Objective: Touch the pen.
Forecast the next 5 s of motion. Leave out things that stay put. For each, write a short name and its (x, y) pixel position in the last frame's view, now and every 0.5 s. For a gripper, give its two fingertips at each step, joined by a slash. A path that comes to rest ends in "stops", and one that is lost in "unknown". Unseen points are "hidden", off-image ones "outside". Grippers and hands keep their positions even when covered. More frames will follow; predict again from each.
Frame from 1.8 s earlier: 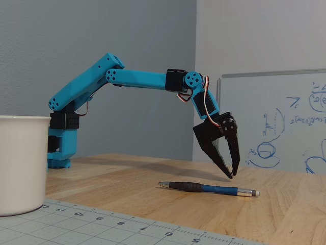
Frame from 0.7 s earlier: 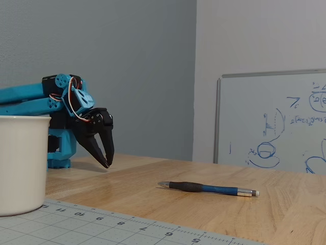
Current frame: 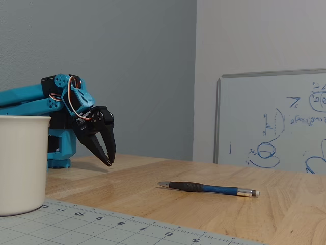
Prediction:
black robot gripper: (110, 166)/(112, 163) (118, 156)/(121, 153) (148, 149)/(151, 145) (195, 154)/(199, 151) (207, 169)/(211, 167) (199, 180)/(204, 178) (196, 181)/(201, 180) (200, 170)/(204, 167) (197, 169)/(200, 166) (189, 175)/(192, 172) (189, 188)/(193, 185)

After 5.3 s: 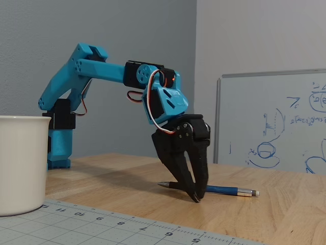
black robot gripper: (197, 202)/(201, 199) (202, 203)/(206, 200) (182, 157)/(185, 154) (200, 154)/(204, 151) (217, 167)/(220, 164) (224, 177)/(227, 173) (200, 167)/(204, 164) (192, 161)/(196, 157) (188, 162)/(192, 159) (184, 173)/(188, 170) (181, 183)/(185, 180)

